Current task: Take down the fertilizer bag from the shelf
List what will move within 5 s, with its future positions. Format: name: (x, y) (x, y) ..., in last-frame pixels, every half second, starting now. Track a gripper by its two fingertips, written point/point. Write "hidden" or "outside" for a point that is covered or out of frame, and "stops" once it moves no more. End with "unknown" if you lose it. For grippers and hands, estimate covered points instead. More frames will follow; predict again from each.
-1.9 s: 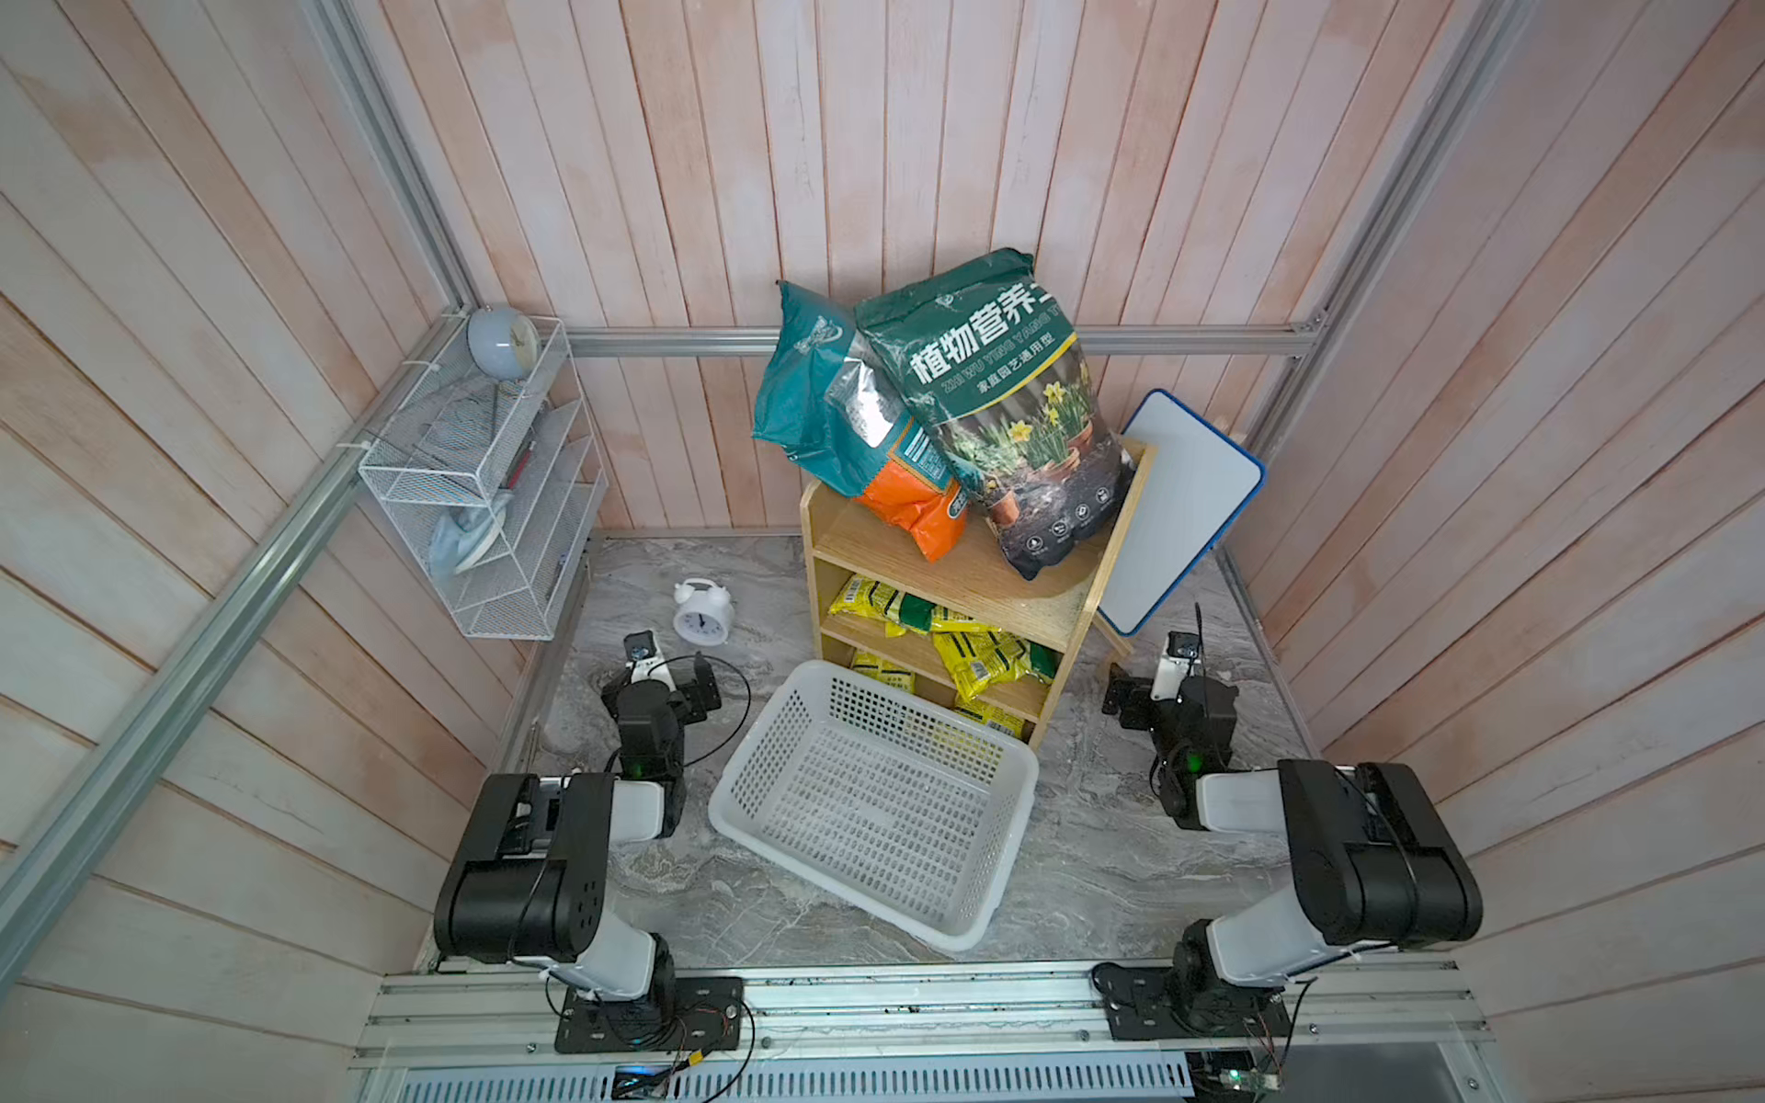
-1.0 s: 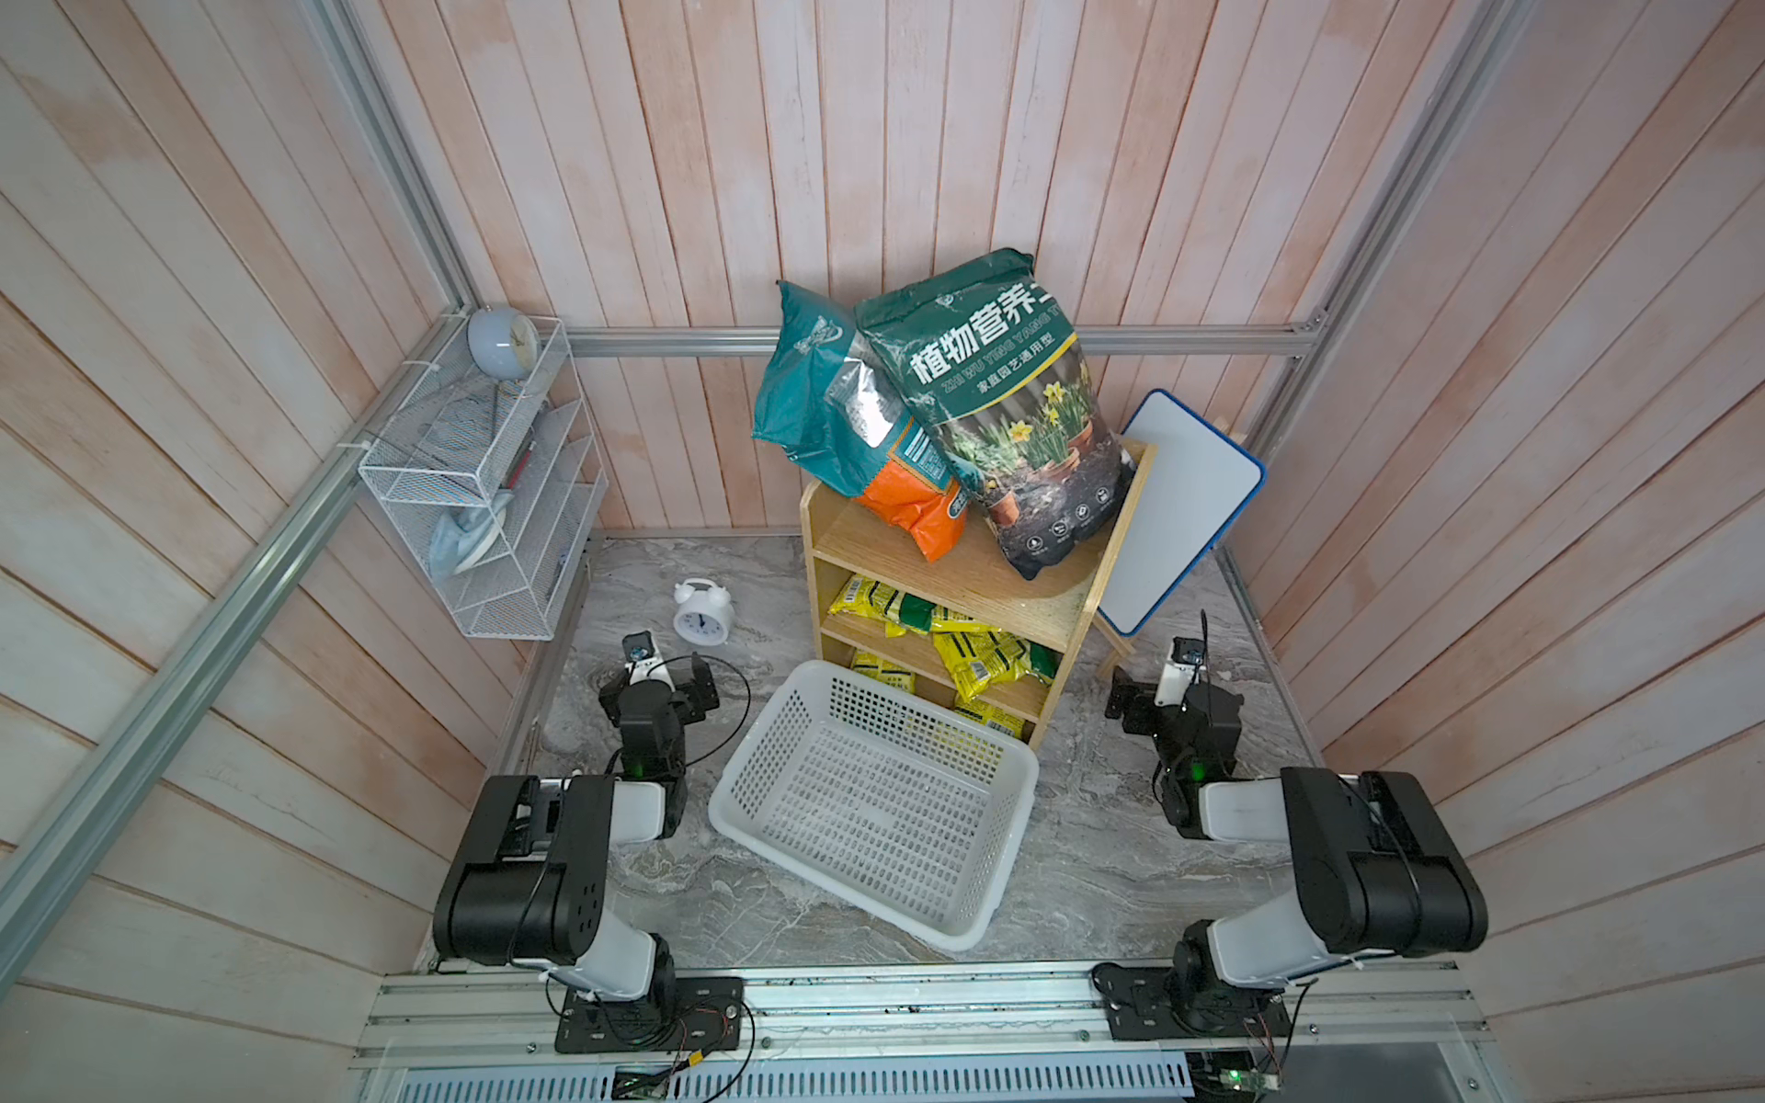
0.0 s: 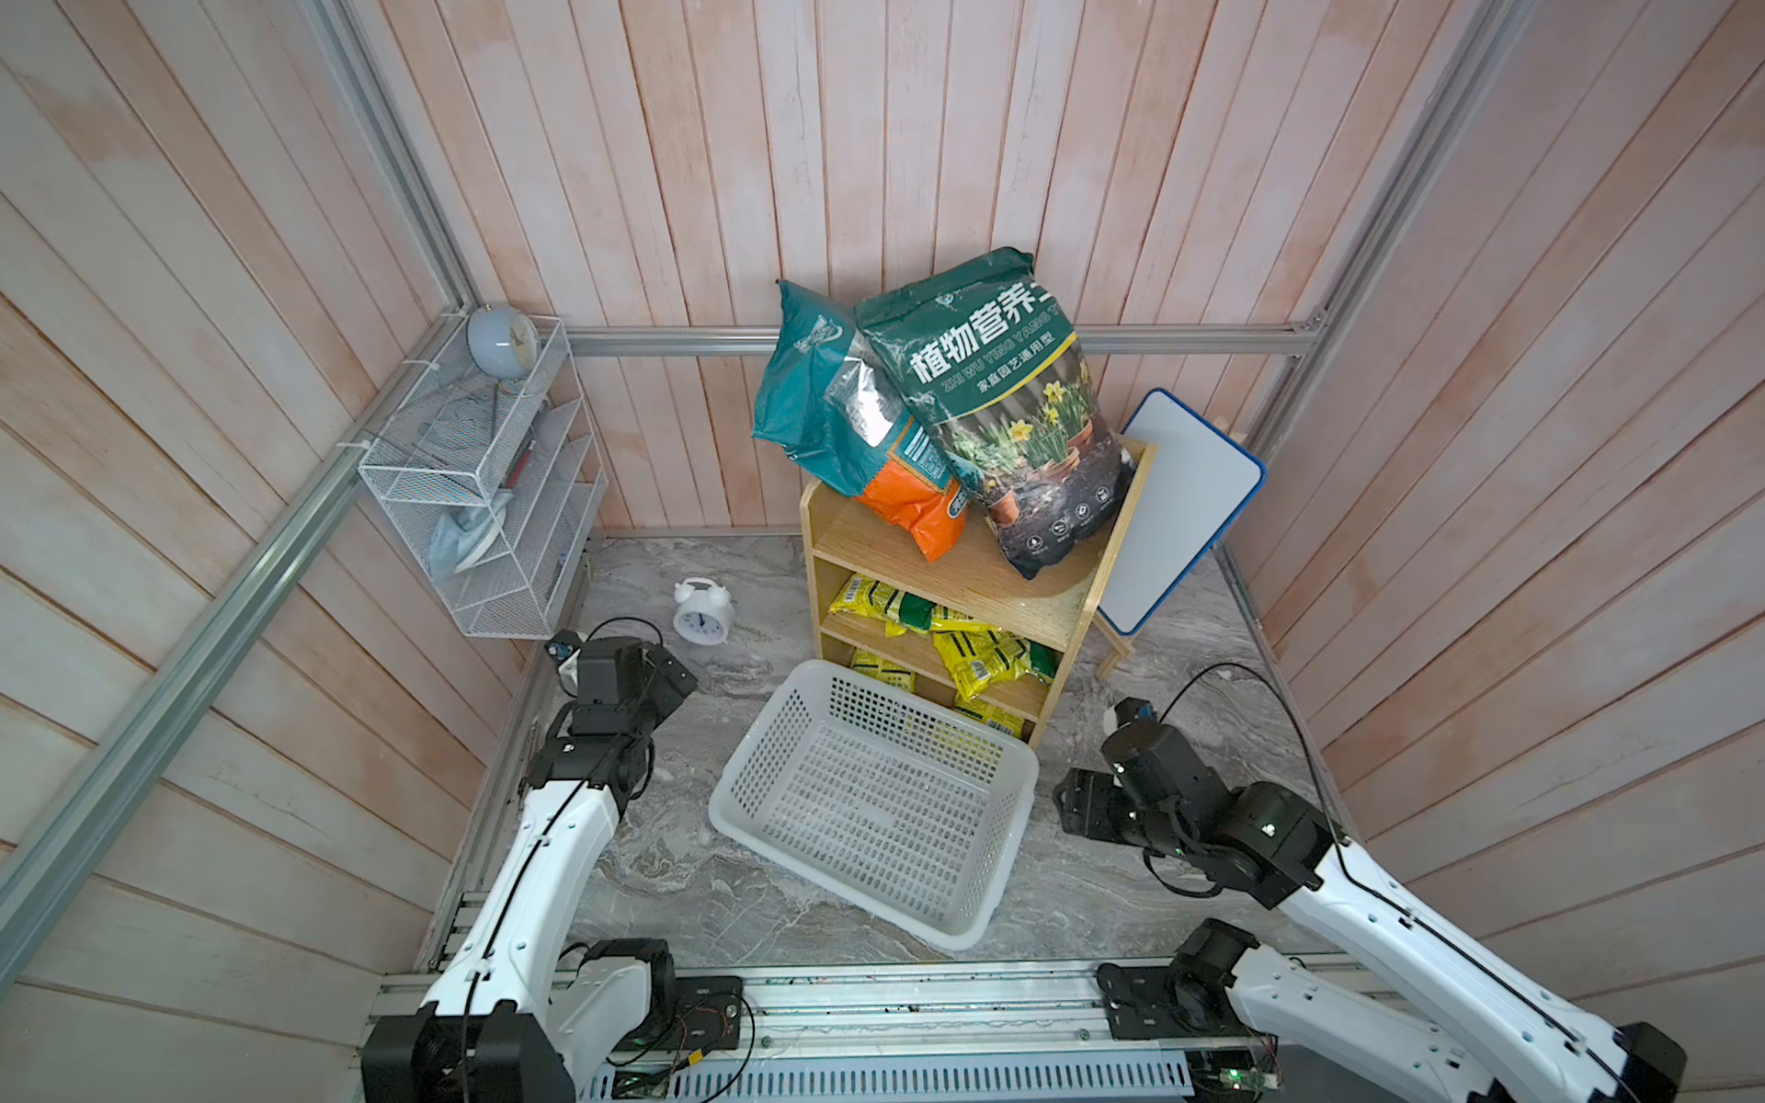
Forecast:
teal and orange fertilizer bag: (860, 419) (860, 419) (860, 419) (860, 419) (866, 416) (870, 413) (872, 407) (862, 403) (814, 396) (721, 357) (641, 548)
white plastic basket: (874, 800) (826, 788) (794, 781) stops
robot's left gripper: (617, 712)/(672, 661) (628, 713)/(682, 659) (644, 670)/(704, 621) (714, 491)/(761, 443) (799, 401)/(835, 369) (761, 432)/(816, 392) (802, 363)/(822, 349) (799, 355)/(801, 354) (717, 324)/(720, 323) (662, 274)/(665, 272) (583, 482)/(586, 480)
robot's right gripper: (1057, 793)/(1108, 802) (979, 825)/(1015, 830) (941, 799)/(983, 796) (1041, 743)/(1104, 734) (1074, 720)/(1138, 718) (1073, 717)/(1138, 715) (1071, 716)/(1134, 713) (1074, 716)/(1137, 711) (1065, 710)/(1127, 705) (1055, 713)/(1115, 707) (1044, 708)/(1102, 700)

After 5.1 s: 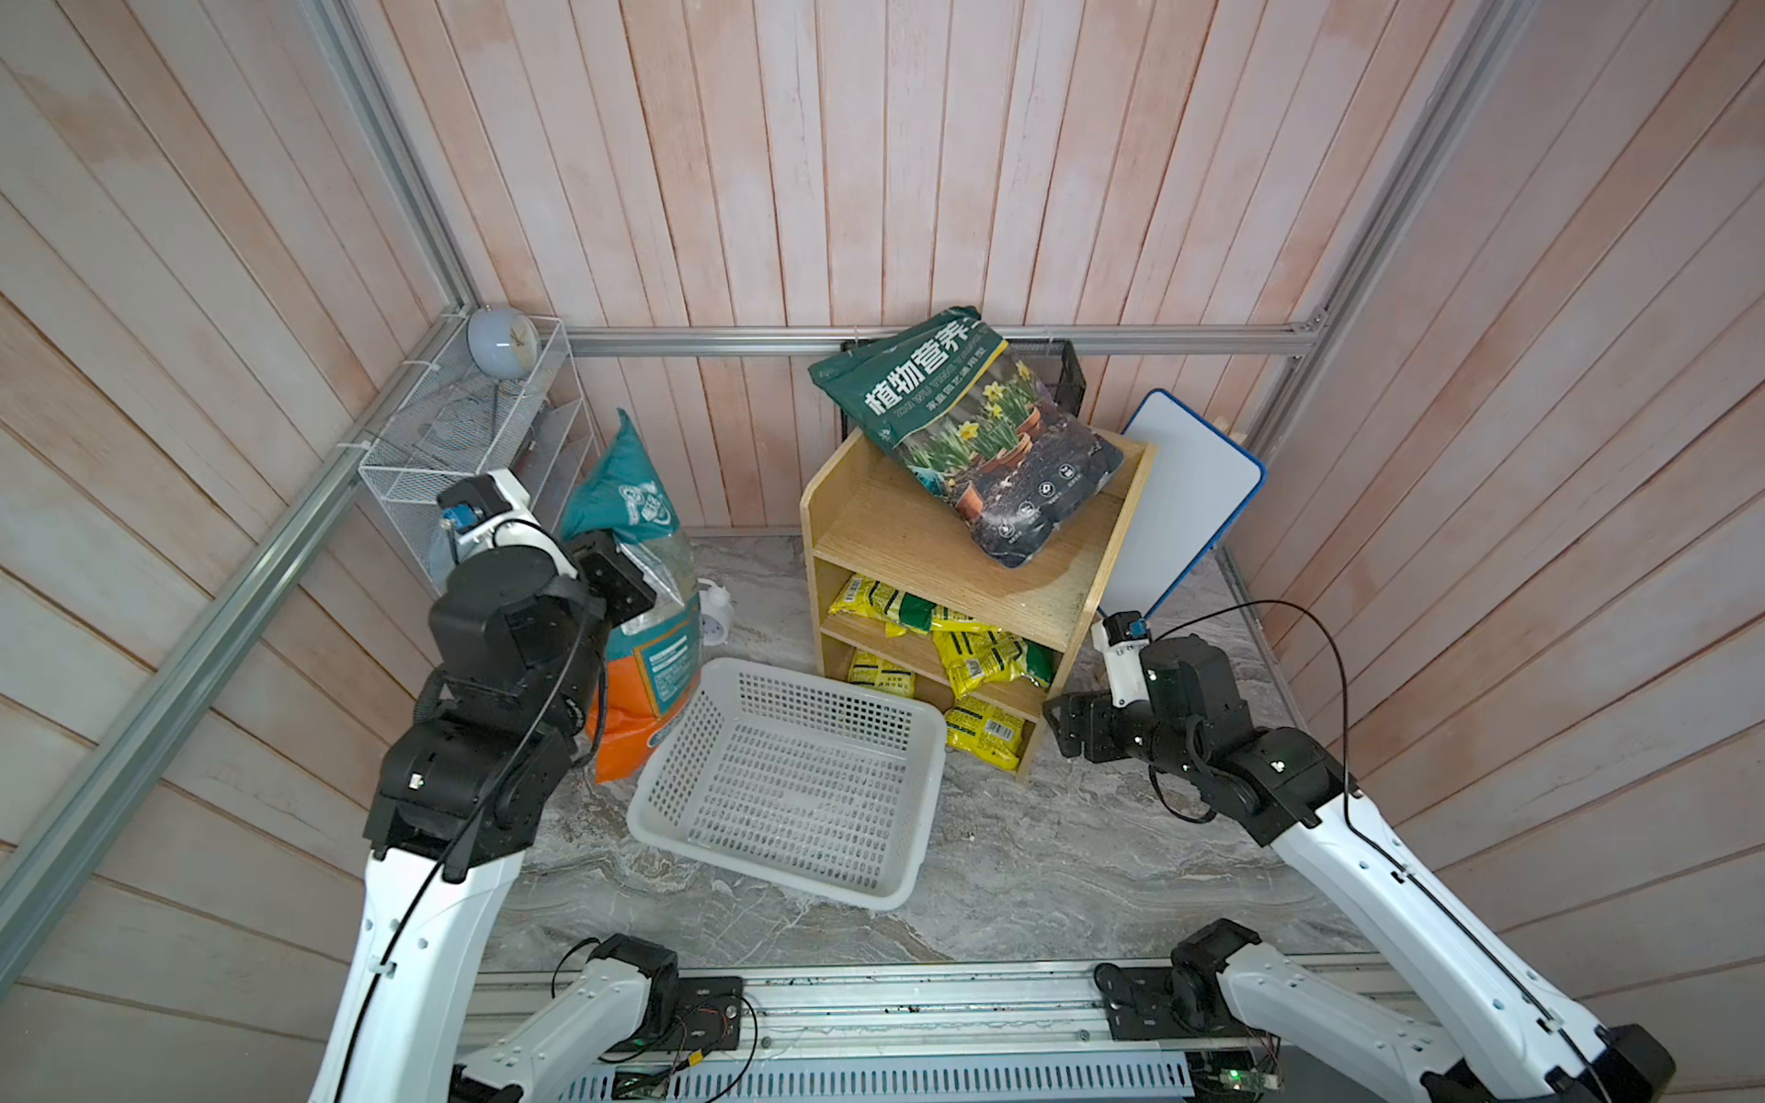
teal and orange fertilizer bag: (626, 598) (714, 698) (703, 706) (689, 728) (689, 733) (689, 733) (689, 733) (688, 733) (684, 733) (680, 733) (660, 730)
large dark green soil bag: (971, 430) (971, 430) (971, 430) (971, 430) (971, 430) (971, 430) (975, 429) (957, 460) (894, 540) (830, 621) (766, 688)
robot's left gripper: (603, 530)/(606, 528) (681, 656)/(684, 655) (640, 680)/(664, 670) (506, 627)/(591, 567) (787, 502)/(854, 465) (889, 462)/(947, 419) (918, 458)/(959, 423) (955, 429)/(961, 424) (895, 497)/(906, 496) (807, 639)/(818, 640) (760, 715)/(770, 714)
robot's right gripper: (1045, 707)/(1103, 700) (1054, 710)/(1111, 704) (1048, 716)/(1105, 710) (1056, 718)/(1114, 711) (1067, 704)/(1129, 695) (1072, 708)/(1137, 696) (1078, 710)/(1143, 696) (1074, 710)/(1139, 695) (1070, 711)/(1134, 698) (1062, 712)/(1123, 703) (1057, 715)/(1116, 706)

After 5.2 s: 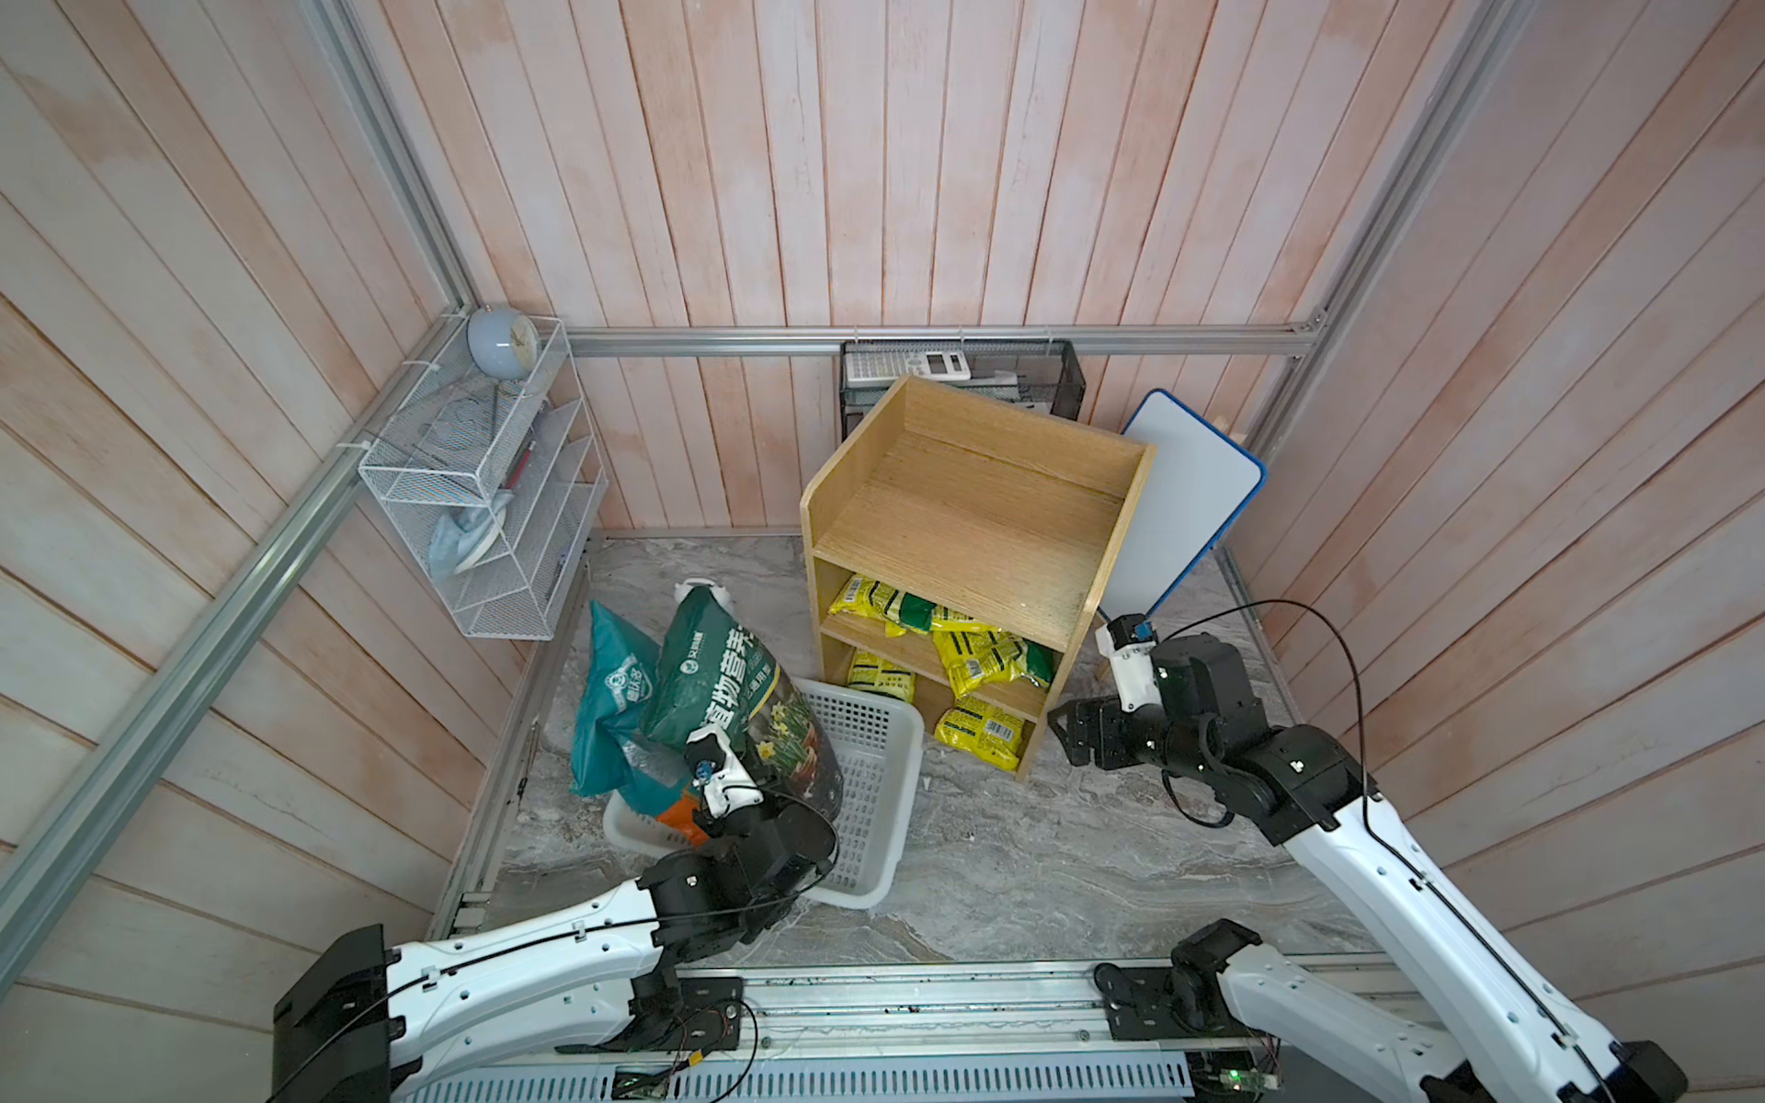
large dark green soil bag: (739, 711) (735, 728) (730, 745) stops
small yellow fertilizer packet: (993, 656) (993, 656) (993, 656) (993, 656) (993, 656) hidden hidden (897, 697) (832, 740) stops
robot's left gripper: (737, 742)/(746, 738) (625, 763)/(697, 713) (576, 719)/(652, 664) (642, 642)/(714, 598) (681, 651)/(742, 607) (668, 639)/(729, 593) (665, 639)/(725, 592) (642, 639)/(701, 588) (628, 643)/(687, 591) stops
robot's right gripper: (1050, 718)/(1109, 709) (1044, 728)/(1106, 714) (981, 769)/(1031, 721) (937, 726)/(973, 669) (947, 706)/(964, 668) (953, 678)/(954, 676) (952, 667)/(953, 666) (902, 681)/(903, 680) (837, 706)/(838, 705) (832, 720)/(833, 719) (848, 712)/(871, 682)

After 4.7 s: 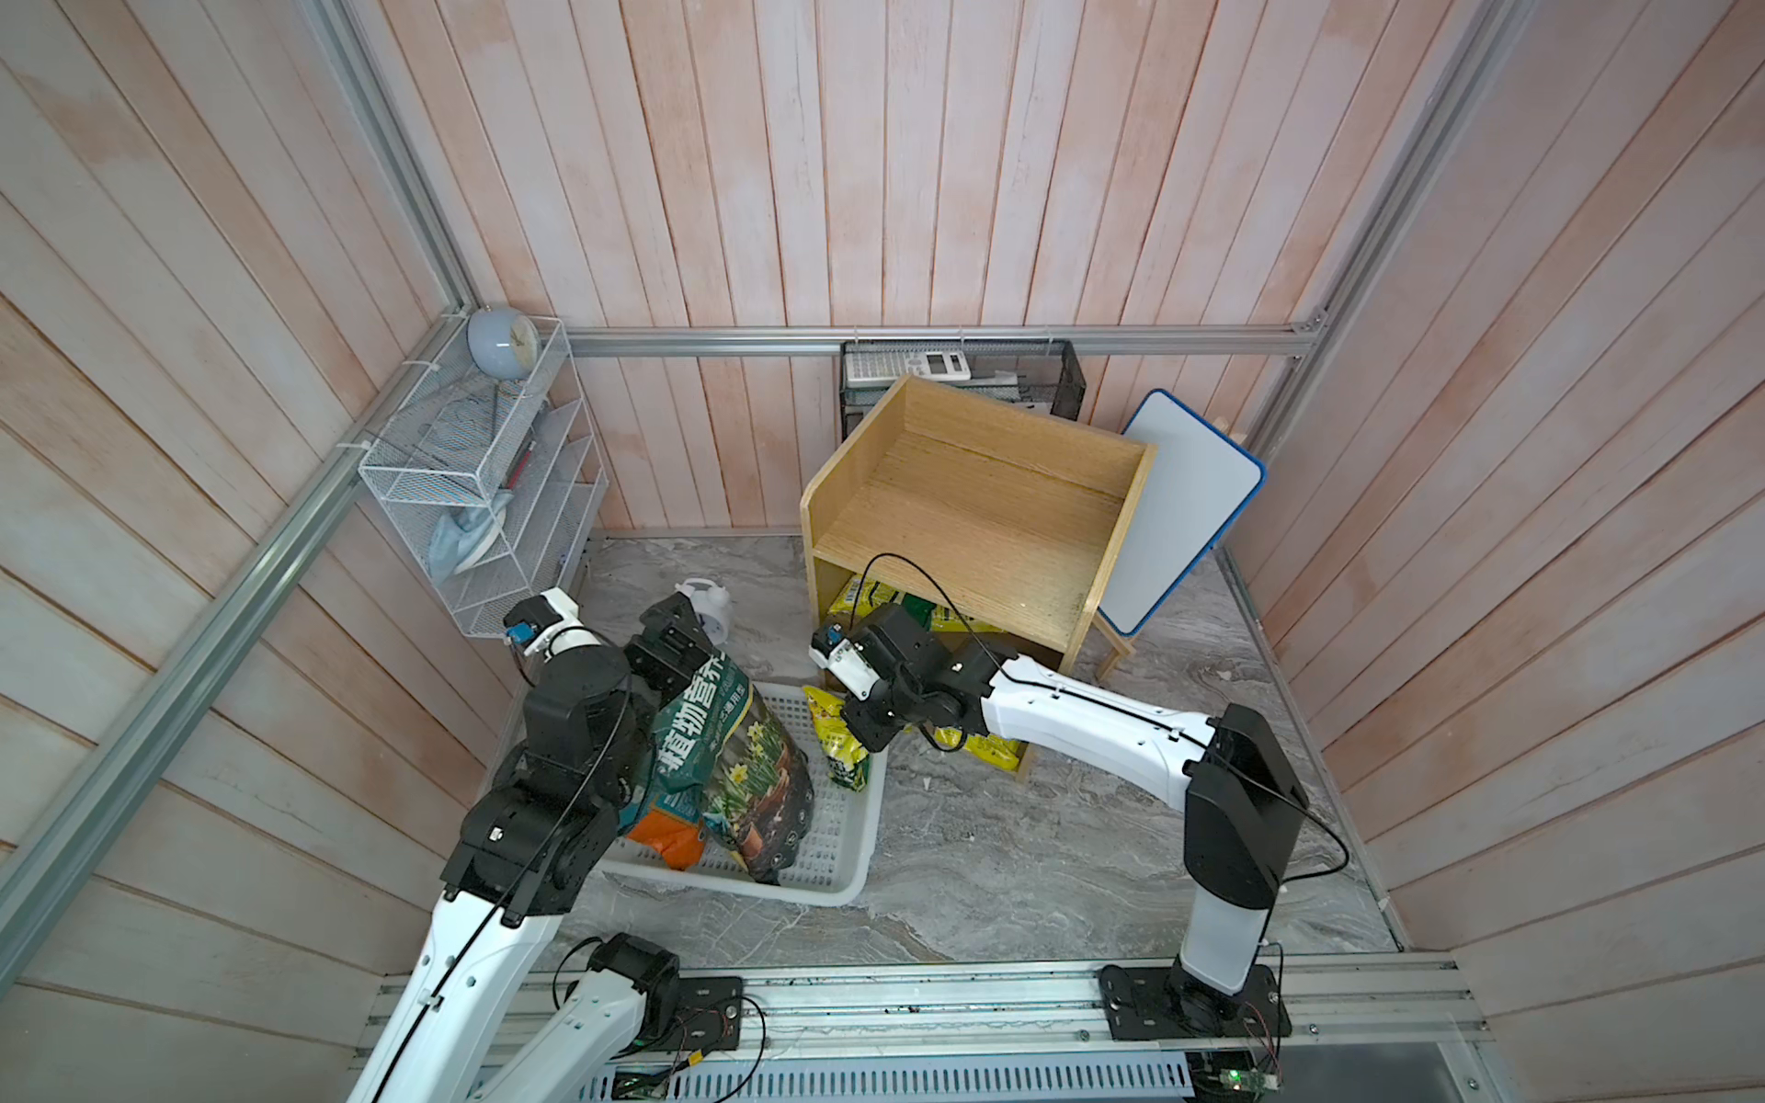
small yellow fertilizer packet: (885, 601) (885, 601) (885, 601) (887, 599) (888, 598) (887, 600) (867, 621) (838, 682) (816, 721) (814, 739) (815, 749)
robot's right gripper: (848, 714)/(849, 712) (859, 698)/(884, 656) (870, 679)/(875, 633) (878, 641)/(877, 603) (889, 626)/(891, 607) (878, 627)/(879, 624) (877, 634)/(878, 631) (882, 658)/(884, 655) (827, 706)/(830, 705) (802, 759)/(809, 758) (818, 707)/(845, 681)

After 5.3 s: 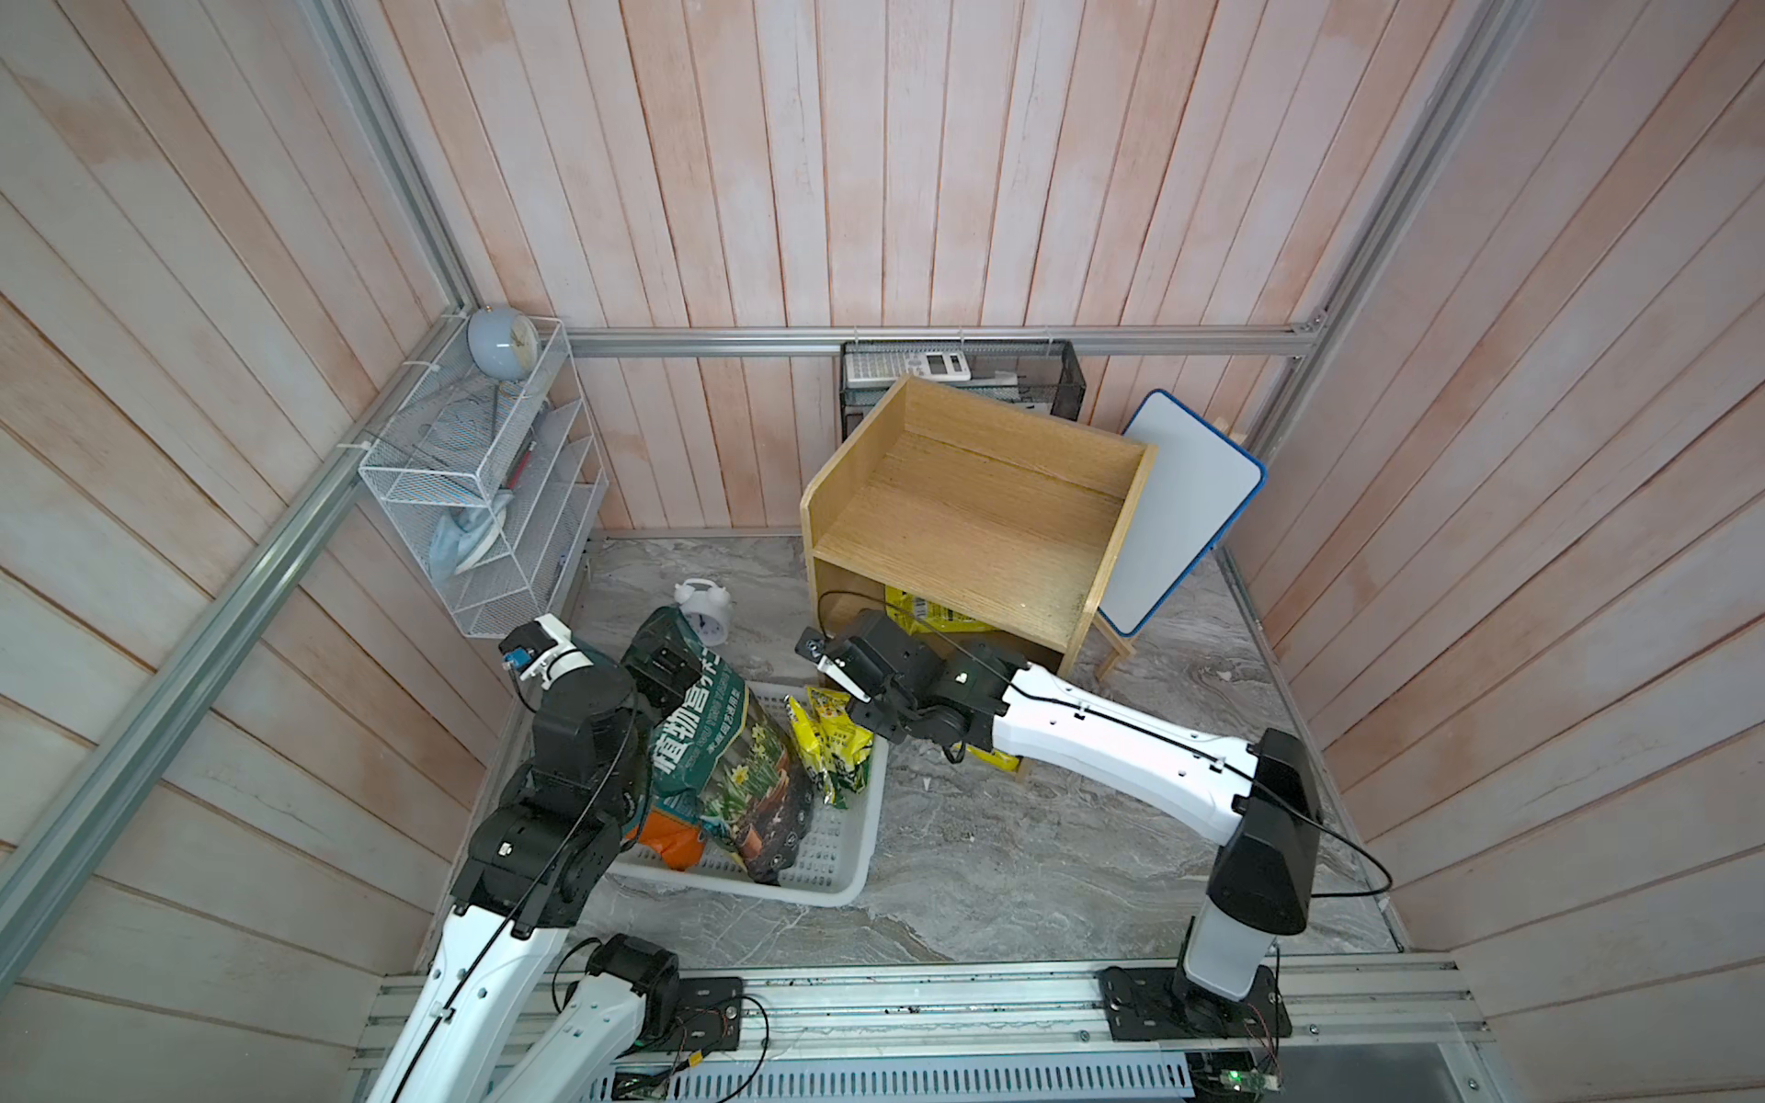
robot's right gripper: (866, 695)/(885, 658) (909, 669)/(915, 640) (921, 671)/(925, 643) (928, 666)/(928, 639) (923, 684)/(923, 653) (932, 667)/(932, 642) (930, 670)/(929, 645) (955, 649)/(956, 623) (970, 633)/(974, 605) (964, 616)/(966, 608) (949, 653)/(954, 645)

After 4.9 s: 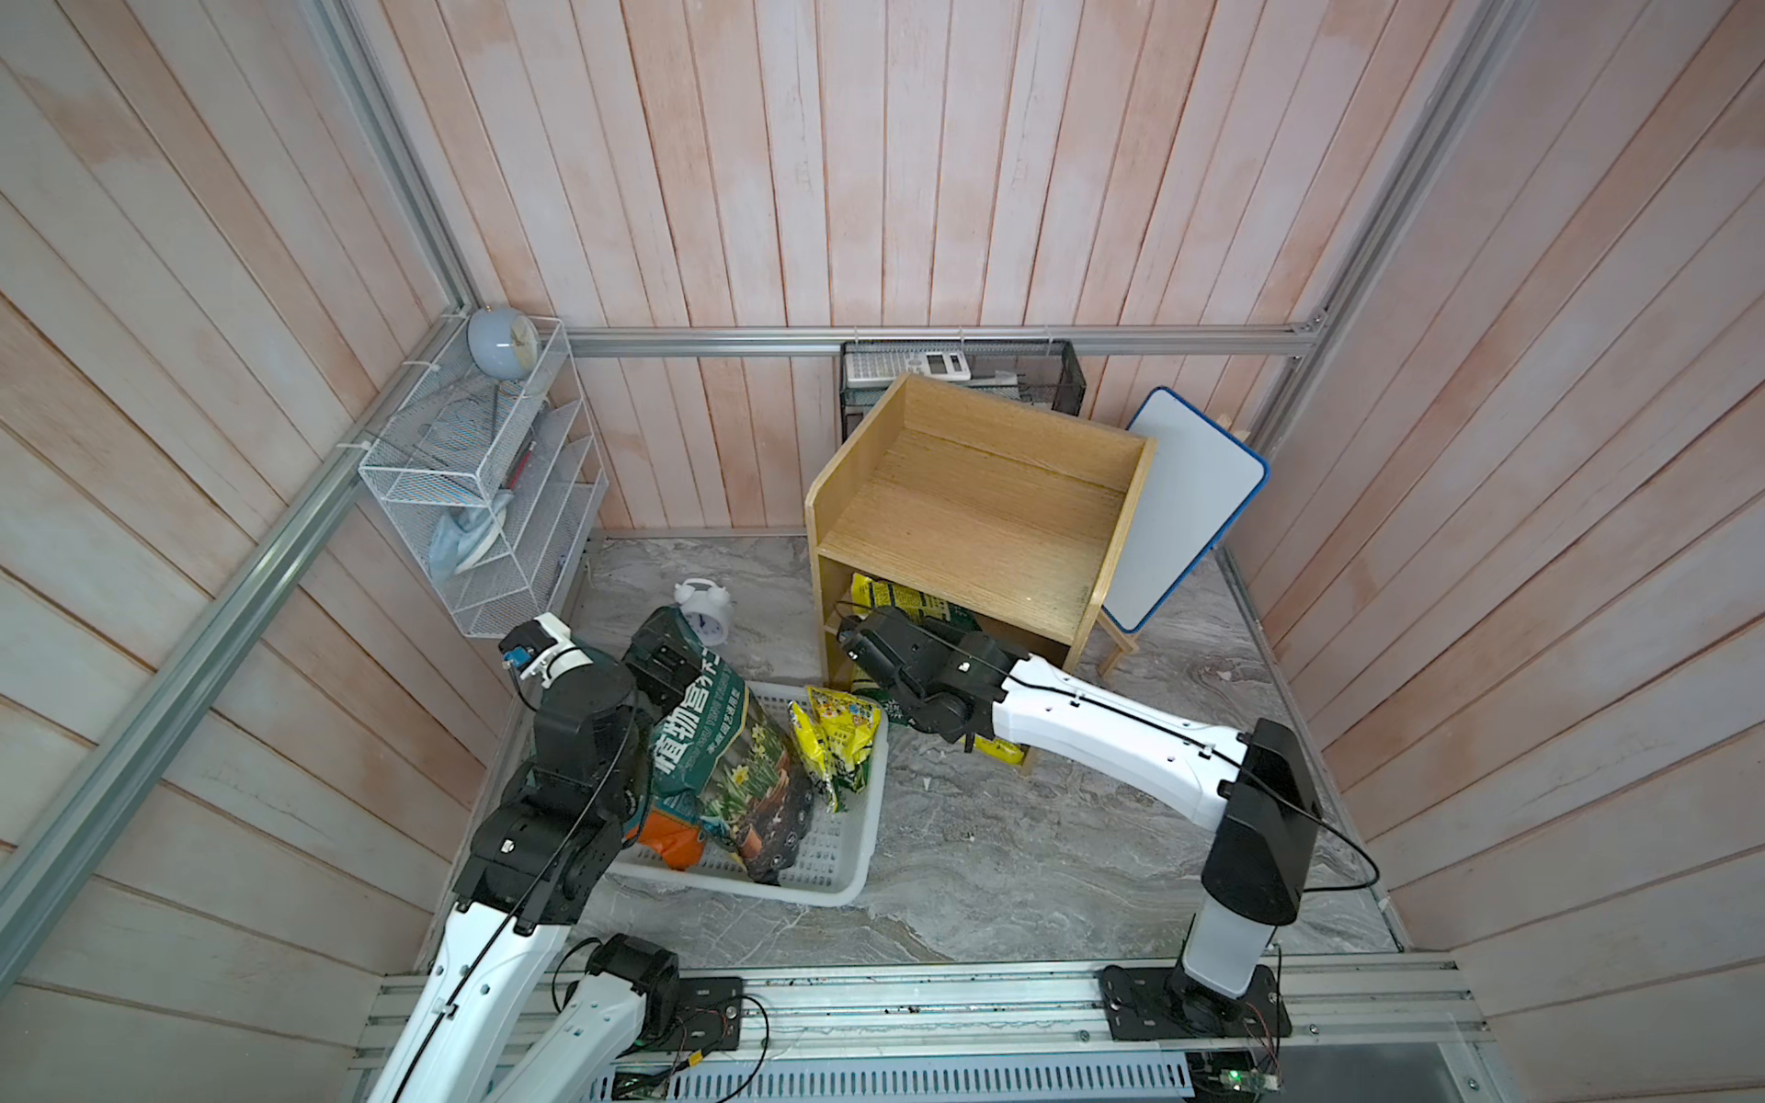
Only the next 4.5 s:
teal and orange fertilizer bag: (621, 745) (621, 745) (619, 745) (611, 748) (604, 750) (604, 750) (527, 789) stops
large dark green soil bag: (723, 753) (723, 753) (721, 752) (710, 747) (703, 747) (703, 747) (645, 761) stops
white plastic basket: (736, 786) (736, 786) (736, 786) (730, 782) (725, 778) (725, 778) (667, 789) stops
small yellow fertilizer packet: (841, 745) (841, 745) (841, 744) (837, 738) (830, 733) (830, 733) (764, 725) stops
small yellow fertilizer packet: (816, 753) (816, 753) (814, 754) (799, 764) (794, 764) (794, 764) (728, 764) stops
small yellow fertilizer packet: (907, 607) (927, 665) (842, 729) (812, 753) (822, 756) (822, 756) (753, 753) stops
robot's left gripper: (611, 673)/(669, 618) (609, 671)/(671, 618) (605, 675)/(667, 622) (599, 674)/(662, 621) (590, 643)/(652, 589) (637, 632)/(696, 583) (632, 636)/(692, 587) (644, 643)/(703, 593) (658, 657)/(716, 606) (650, 673)/(707, 621)
robot's right gripper: (938, 645)/(942, 637) (937, 691)/(945, 686) (853, 752)/(859, 749) (810, 774)/(816, 772) (858, 766)/(881, 754) (855, 802)/(873, 795) (801, 782)/(819, 774) (917, 768)/(932, 738) (897, 752)/(900, 693) (888, 716)/(889, 695)

